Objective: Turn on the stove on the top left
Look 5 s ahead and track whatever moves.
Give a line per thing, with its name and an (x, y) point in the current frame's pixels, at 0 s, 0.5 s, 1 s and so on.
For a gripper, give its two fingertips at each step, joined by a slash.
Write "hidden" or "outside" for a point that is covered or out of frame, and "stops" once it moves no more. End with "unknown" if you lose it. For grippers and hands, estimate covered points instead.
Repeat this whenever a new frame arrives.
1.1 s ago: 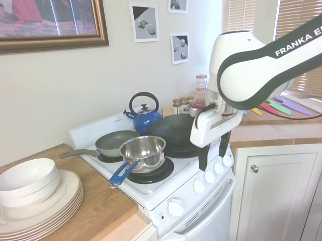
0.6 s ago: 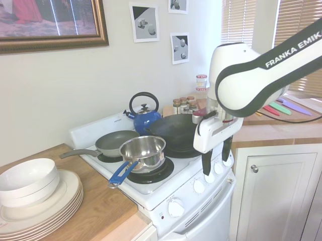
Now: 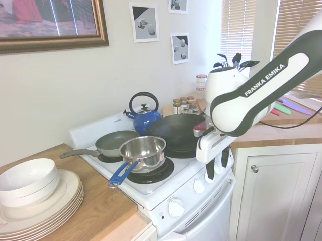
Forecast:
gripper: (223, 166)/(212, 177) (220, 168)/(214, 173) (217, 170)/(216, 172) (216, 171)/(216, 171) (214, 172)/(214, 172) (213, 173)/(213, 173) (214, 168)/(214, 168) (213, 173)/(213, 173) (211, 173)/(211, 173) (209, 175)/(209, 175) (208, 177)/(208, 177)

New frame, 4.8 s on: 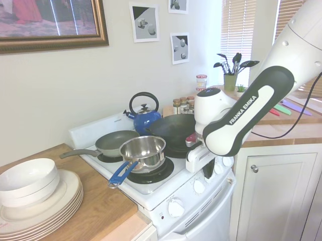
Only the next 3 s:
gripper: (209, 176)/(209, 176) (210, 182)/(210, 182) (211, 182)/(211, 182) (213, 175)/(213, 175) (221, 176)/(220, 177) (224, 173)/(219, 178) (226, 168)/(215, 177)

